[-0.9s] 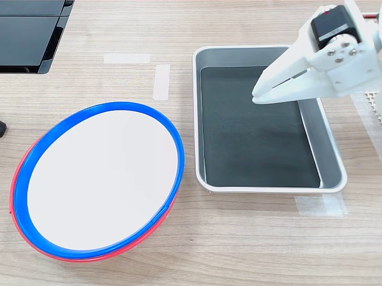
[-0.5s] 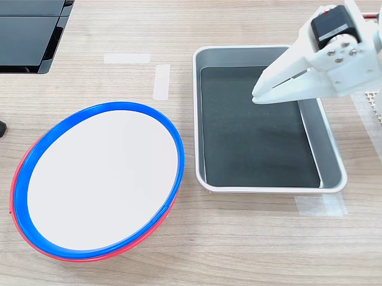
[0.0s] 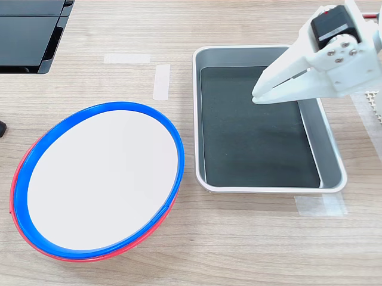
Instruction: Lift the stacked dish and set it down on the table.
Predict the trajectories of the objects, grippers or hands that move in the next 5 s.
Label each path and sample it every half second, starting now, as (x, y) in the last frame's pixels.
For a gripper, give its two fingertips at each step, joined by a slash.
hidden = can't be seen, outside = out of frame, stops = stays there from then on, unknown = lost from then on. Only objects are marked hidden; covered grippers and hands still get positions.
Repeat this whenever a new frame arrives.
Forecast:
white bowl with blue rim: (99, 181) (99, 181) (99, 181) (98, 181) (97, 181) (95, 179) (92, 176) (89, 174) (82, 176) (93, 134) (108, 80)
gripper: (255, 54)/(255, 54) (255, 54)/(255, 54) (220, 60)/(228, 69) (157, 117)/(171, 120) (153, 132)/(167, 133) (162, 119)/(178, 121) (154, 136)/(169, 136) (142, 143)/(153, 143) (132, 138)/(133, 138) (121, 44)/(121, 45) (150, 2)/(150, 2)

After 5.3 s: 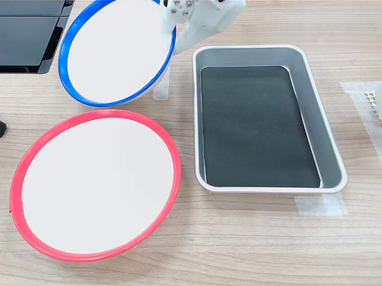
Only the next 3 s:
white bowl with blue rim: (117, 48) (109, 60) (114, 64) stops
gripper: (150, 29)/(150, 29) (142, 43)/(142, 43) (151, 51)/(158, 55) (192, 24)/(195, 25) (244, 28)/(244, 28) (254, 55)/(254, 55) (255, 56)/(255, 56)

